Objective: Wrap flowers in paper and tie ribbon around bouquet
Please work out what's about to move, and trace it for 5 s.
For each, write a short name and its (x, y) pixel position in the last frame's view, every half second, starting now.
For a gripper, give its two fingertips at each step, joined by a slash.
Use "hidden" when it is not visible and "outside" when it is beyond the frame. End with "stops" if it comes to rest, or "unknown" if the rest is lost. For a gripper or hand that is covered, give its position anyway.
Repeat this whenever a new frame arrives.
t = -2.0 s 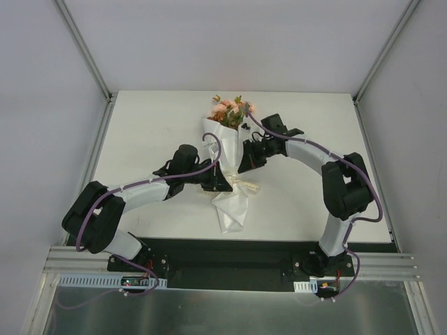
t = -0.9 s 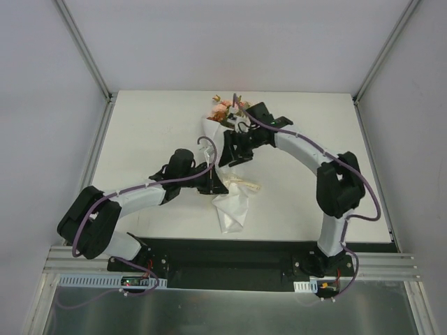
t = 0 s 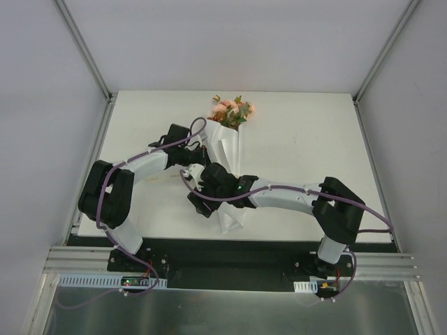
cream printed ribbon: (214, 183) (214, 183) (214, 183) (214, 183) (214, 183) (214, 183) (217, 184) (221, 186) stops
robot's left gripper: (220, 178)/(221, 177) (212, 180)/(213, 180) (210, 180)/(211, 179) (207, 179)/(208, 178) (203, 174)/(203, 174) (206, 176)/(206, 176) (215, 170)/(215, 170) (221, 165)/(222, 165) (222, 166)/(223, 166) (222, 170)/(223, 169) (223, 170)/(223, 170)
robot's right gripper: (198, 211)/(207, 198) (199, 209)/(208, 197) (196, 208)/(204, 199) (198, 207)/(206, 200) (205, 201)/(207, 201) (203, 196)/(203, 196) (231, 200)/(231, 200) (285, 222)/(285, 222) (296, 216)/(305, 216) (240, 185)/(248, 181) (231, 189)/(235, 187)

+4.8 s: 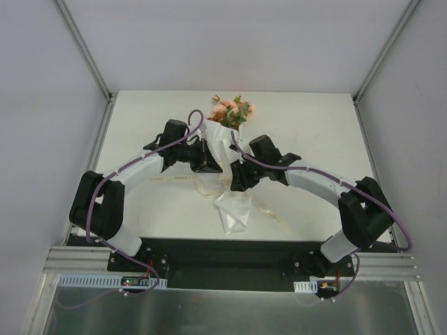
robot's left gripper: (223, 170)/(223, 170) (222, 172)/(222, 172) (220, 173)/(221, 173) (207, 190)/(209, 190) (215, 163)/(224, 164) (230, 172)/(240, 179) (233, 175)/(235, 178) (235, 178)/(235, 178) (236, 181)/(236, 181) (236, 183)/(237, 184) (234, 186)/(235, 186)
robot's right gripper: (231, 189)/(237, 185) (233, 189)/(237, 186) (236, 191)/(236, 191) (245, 193)/(245, 193) (244, 192)/(244, 192) (243, 191)/(243, 191) (244, 193)/(244, 193) (242, 189)/(242, 189) (238, 178)/(238, 178) (236, 173)/(236, 174) (242, 181)/(250, 183)

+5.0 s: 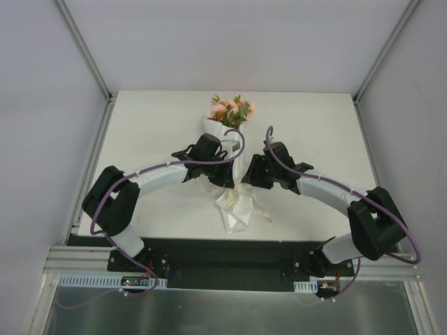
robot's left gripper: (234, 186)/(235, 186) (234, 185)/(235, 186) (235, 186)/(235, 186) (235, 186)/(236, 187) (221, 171)/(224, 172) (227, 179)/(232, 180) (227, 180)/(232, 181) (227, 181)/(232, 182) (229, 179)/(230, 179) (229, 180)/(229, 180) (221, 178)/(232, 179)
robot's right gripper: (242, 181)/(251, 184) (240, 175)/(250, 180) (233, 174)/(238, 178) (231, 175)/(232, 176) (232, 179)/(232, 179) (232, 179)/(232, 179) (233, 178)/(233, 178) (232, 177)/(232, 177) (234, 181)/(236, 183) (234, 182)/(239, 186) (231, 178)/(231, 178)

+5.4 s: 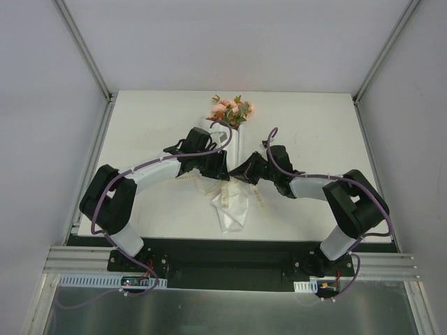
cream printed ribbon: (223, 188) (224, 187) (224, 187) (226, 188) (226, 188) (227, 188) (228, 189) (231, 189) (233, 190) stops
robot's left gripper: (223, 177)/(230, 178) (228, 176)/(229, 177) (227, 177)/(228, 177) (228, 176)/(229, 176) (230, 176)/(230, 176) (230, 177)/(230, 177) (228, 176)/(231, 176) (213, 183)/(230, 183) (225, 193)/(236, 192) (233, 191)/(234, 191) (232, 199)/(233, 199)
robot's right gripper: (228, 174)/(228, 174) (229, 178)/(231, 180) (235, 187)/(235, 187) (238, 177)/(243, 178) (237, 175)/(240, 172) (231, 175)/(233, 172) (231, 174)/(231, 174) (231, 173)/(231, 173) (231, 173)/(231, 173) (233, 172)/(233, 172) (237, 177)/(237, 177)

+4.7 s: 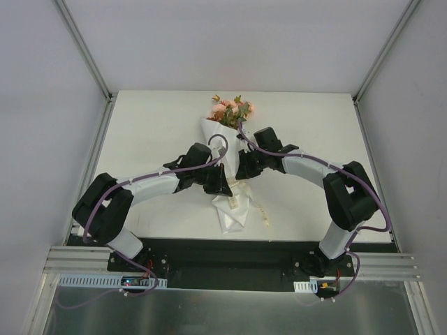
cream printed ribbon: (235, 191) (235, 193) (233, 191) (229, 191) (222, 188) (220, 187) (219, 191) (221, 198) (224, 200) stops
robot's left gripper: (232, 195)/(233, 195) (231, 202)/(232, 202) (225, 210)/(226, 210) (216, 213)/(216, 213) (205, 201)/(206, 201) (201, 203)/(202, 203) (203, 205)/(204, 205) (217, 210)/(217, 210) (220, 209)/(221, 209) stops
robot's right gripper: (237, 177)/(237, 177) (238, 176)/(238, 176) (242, 162)/(242, 162) (249, 169)/(249, 169) (251, 169)/(251, 169) (254, 170)/(254, 170) (247, 169)/(259, 170) (225, 185)/(237, 189) (227, 195)/(237, 199) (233, 196)/(233, 196) (230, 203)/(230, 203)

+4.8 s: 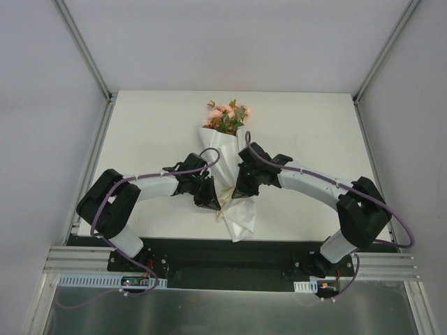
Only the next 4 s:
paper-wrapped flower bouquet: (228, 167) (228, 167) (228, 167) (228, 167) (228, 167) (229, 166) (229, 162) (230, 159) (230, 156)
cream printed ribbon: (226, 200) (227, 200) (227, 201) (228, 200) (229, 199) (228, 197) (226, 192) (224, 187) (222, 184)
robot's left gripper: (221, 209)/(221, 208) (221, 208)/(222, 207) (221, 208)/(222, 208) (222, 208)/(223, 208) (222, 208)/(223, 208) (216, 209)/(217, 208) (207, 206)/(207, 206) (195, 201)/(196, 200) (186, 199)/(187, 198)
robot's right gripper: (233, 197)/(233, 197) (224, 224)/(224, 224) (230, 190)/(245, 188) (239, 176)/(250, 177) (242, 177)/(243, 177) (246, 177)/(246, 177) (253, 177)/(253, 177) (259, 172)/(259, 172) (268, 163)/(268, 163)

